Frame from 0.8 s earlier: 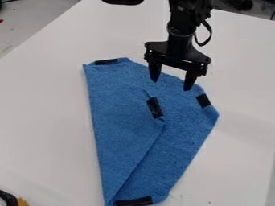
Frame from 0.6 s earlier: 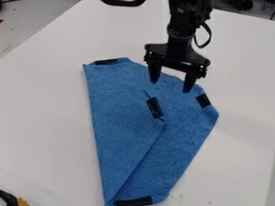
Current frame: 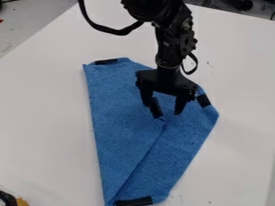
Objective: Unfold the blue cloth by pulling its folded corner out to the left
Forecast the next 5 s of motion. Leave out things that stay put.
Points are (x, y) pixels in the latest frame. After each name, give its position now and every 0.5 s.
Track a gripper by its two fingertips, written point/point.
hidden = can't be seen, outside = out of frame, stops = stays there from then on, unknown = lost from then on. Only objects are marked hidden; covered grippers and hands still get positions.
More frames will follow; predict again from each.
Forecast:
blue cloth: (143, 124) (143, 124) (143, 124) (144, 124) (145, 124) (144, 124) (138, 127) (131, 130) (125, 132) (113, 132) (107, 132)
robot gripper: (147, 106)/(177, 114) (153, 109)/(169, 113) (152, 109)/(168, 112) (152, 109)/(165, 112) (152, 111)/(161, 113) (145, 113)/(151, 114) (112, 116)/(117, 116) (78, 118)/(83, 119) (45, 120)/(50, 121) (21, 123)/(30, 124) (7, 125)/(18, 126)

